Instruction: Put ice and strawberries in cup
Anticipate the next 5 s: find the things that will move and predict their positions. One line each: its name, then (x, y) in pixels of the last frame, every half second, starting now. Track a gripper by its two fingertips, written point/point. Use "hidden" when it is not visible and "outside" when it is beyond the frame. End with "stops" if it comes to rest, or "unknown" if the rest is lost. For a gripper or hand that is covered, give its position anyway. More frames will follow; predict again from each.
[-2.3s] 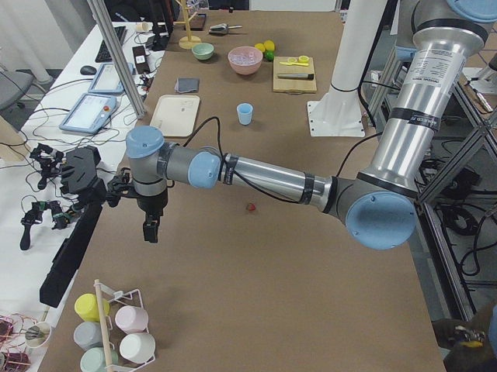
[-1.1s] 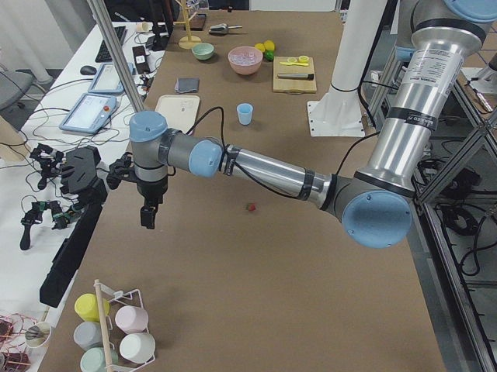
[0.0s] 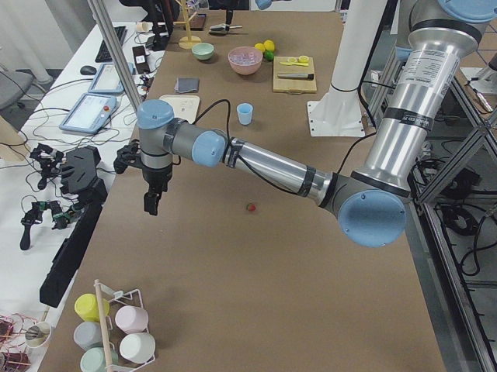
robot's left gripper: (154, 215)/(163, 193) (154, 214)/(164, 192) (153, 212)/(163, 191) (153, 211)/(163, 190) (153, 210)/(163, 189) (173, 203)/(184, 184) (196, 205)/(206, 188) (210, 210)/(219, 192) (229, 215)/(238, 198) (238, 218)/(245, 203) (242, 216)/(248, 203)
robot's right gripper: (226, 30)/(226, 24) (228, 41)/(230, 35) (232, 51)/(235, 45) (234, 58)/(237, 50) (234, 60)/(237, 52) (234, 59)/(236, 51) (234, 60)/(236, 52) (235, 63)/(237, 55) (235, 64)/(236, 58) (233, 61)/(233, 58) (229, 56)/(230, 54)

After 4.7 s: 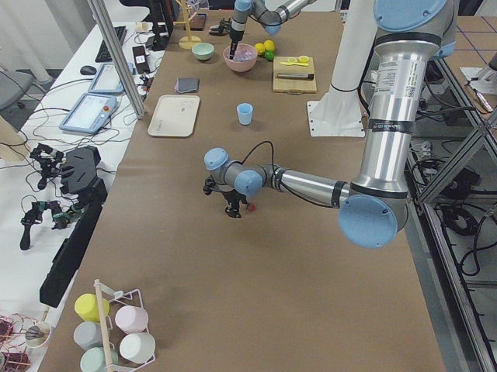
red strawberry: (251, 207) (251, 208) (252, 208) (248, 207) (245, 205) (232, 199) (213, 191) (202, 188) stops
clear ice cube: (231, 58) (230, 56) (229, 55) (227, 53) (224, 50) (222, 51) (219, 52) (220, 58) (227, 70) (233, 81) (238, 93)
robot's left gripper: (239, 218)/(245, 203) (245, 216)/(250, 202) (249, 217)/(254, 205) (249, 214)/(252, 205) (246, 209)/(248, 203) (229, 200)/(231, 195) (205, 175)/(207, 171) (197, 166)/(197, 166) (195, 165)/(195, 165) (193, 163)/(194, 163) (189, 168)/(194, 152)
robot's right gripper: (231, 59)/(232, 57) (229, 56)/(229, 54) (228, 55)/(229, 53) (227, 54)/(228, 52) (225, 51)/(226, 49) (220, 48)/(221, 46) (215, 48)/(216, 46) (218, 56)/(218, 55) (224, 67)/(224, 65) (233, 81)/(232, 79) (238, 91)/(237, 89)

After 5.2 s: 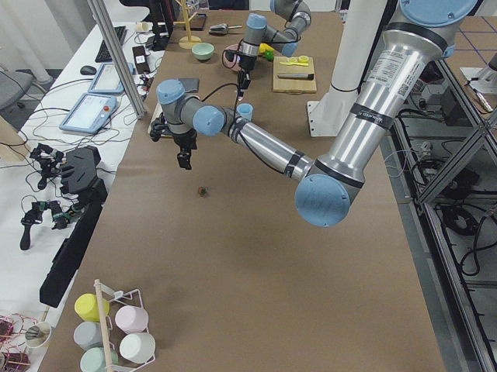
robot's right gripper: (239, 96)/(238, 94) (241, 101)/(240, 99) (244, 104)/(243, 102) (245, 101)/(240, 95) (237, 80)/(231, 75) (233, 62)/(228, 58) (236, 53)/(231, 48) (238, 49)/(233, 42) (240, 51)/(234, 44) (244, 56)/(238, 49) (248, 60)/(243, 54)

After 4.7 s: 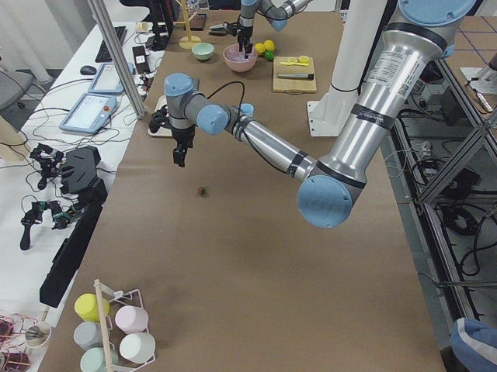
clear ice cube: (247, 57) (247, 57) (247, 57) (242, 54) (233, 48) (227, 47) (227, 55) (234, 68) (242, 83) (243, 90) (244, 97)
robot's right gripper: (246, 58)/(240, 51) (249, 61)/(244, 55) (248, 61)/(245, 57) (245, 57)/(243, 55) (237, 49)/(235, 47) (226, 47)/(224, 45) (226, 55)/(224, 53) (234, 70)/(231, 68) (244, 85)/(241, 83) (244, 96)/(241, 94) (245, 101)/(242, 99)

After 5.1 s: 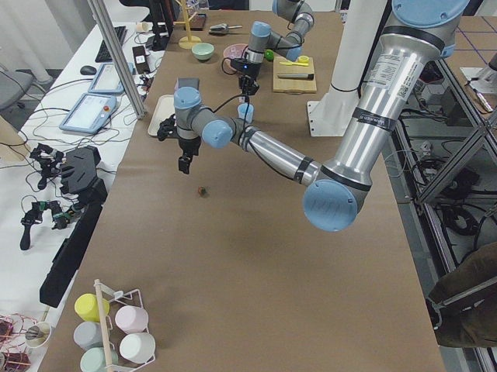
red strawberry: (202, 191) (202, 191) (202, 191) (202, 191) (202, 191) (202, 191) (202, 191) (202, 191) (202, 191) (202, 191) (200, 180)
robot's left gripper: (186, 173)/(195, 157) (187, 176)/(196, 159) (188, 177)/(197, 160) (189, 172)/(199, 155) (188, 166)/(200, 152) (185, 175)/(200, 162) (185, 185)/(201, 174) (189, 192)/(205, 182) (194, 194)/(207, 185) (195, 196)/(206, 188) (195, 195)/(201, 191)
robot's right gripper: (245, 102)/(242, 99) (248, 104)/(245, 101) (248, 99)/(238, 93) (239, 79)/(230, 74) (232, 52)/(223, 48) (231, 33)/(224, 29) (231, 26)/(224, 21) (231, 23)/(224, 19) stops

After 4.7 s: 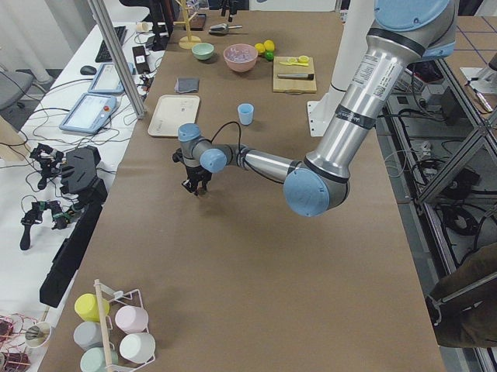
red strawberry: (202, 191) (199, 175) (196, 159) hidden hidden hidden hidden hidden hidden hidden hidden
robot's left gripper: (196, 196)/(205, 190) (193, 193)/(199, 189) (190, 169)/(196, 166) (203, 139)/(209, 135) (221, 118)/(226, 114) (235, 110)/(240, 107) (244, 107)/(249, 104) (245, 107)/(250, 104) (241, 107)/(250, 101) (234, 106)/(247, 96) (216, 111)/(230, 100)

